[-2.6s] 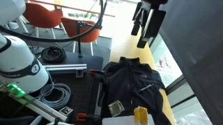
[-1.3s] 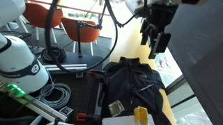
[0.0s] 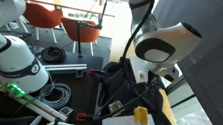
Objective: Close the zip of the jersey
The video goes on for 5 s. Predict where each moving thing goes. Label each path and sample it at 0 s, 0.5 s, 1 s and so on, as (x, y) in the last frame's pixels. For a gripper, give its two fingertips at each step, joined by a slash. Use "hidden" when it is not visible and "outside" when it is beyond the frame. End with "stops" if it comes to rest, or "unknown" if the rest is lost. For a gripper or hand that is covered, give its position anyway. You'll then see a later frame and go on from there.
gripper: (140, 92)/(136, 78) (137, 99)/(133, 86) (136, 101)/(131, 88) (135, 103)/(131, 90) (136, 104)/(132, 91) (136, 106)/(132, 93) (135, 106)/(131, 93) (134, 104)/(130, 92) (132, 103)/(129, 92) (133, 103)/(130, 94) (132, 100)/(132, 97)

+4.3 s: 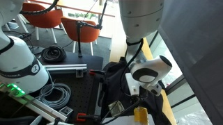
gripper: (132, 103)/(129, 93) (133, 101)/(131, 95) (132, 100)/(132, 99) (134, 102)/(133, 97) (137, 103)/(133, 92) (133, 104)/(129, 92) (131, 103)/(130, 98) (132, 103)/(132, 101) (134, 104)/(131, 96) (134, 106)/(130, 94) (132, 104)/(130, 99)

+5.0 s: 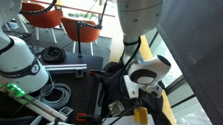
jacket zipper pull: (132, 101) (132, 101) (132, 100) (132, 95) (132, 88) (133, 82) (132, 76) (132, 71) (132, 67) (131, 62) (131, 60)
gripper: (132, 104)/(130, 99) (131, 102)/(131, 101) (132, 100)/(131, 100) (131, 96)/(131, 96) (132, 91)/(131, 90) (132, 89)/(132, 89) (133, 82)/(133, 82) (134, 77)/(134, 77) (133, 72)/(133, 71) (132, 66)/(132, 66) (132, 63)/(132, 63)

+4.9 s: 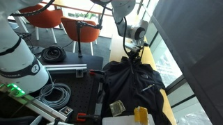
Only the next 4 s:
gripper: (132, 64)/(132, 64) (132, 60)/(132, 60) (136, 57)/(133, 56) (142, 57)/(134, 53) (142, 57)/(135, 53) (136, 64)/(131, 57) (129, 78)/(124, 66) (131, 79)/(125, 67) (131, 79)/(125, 67)

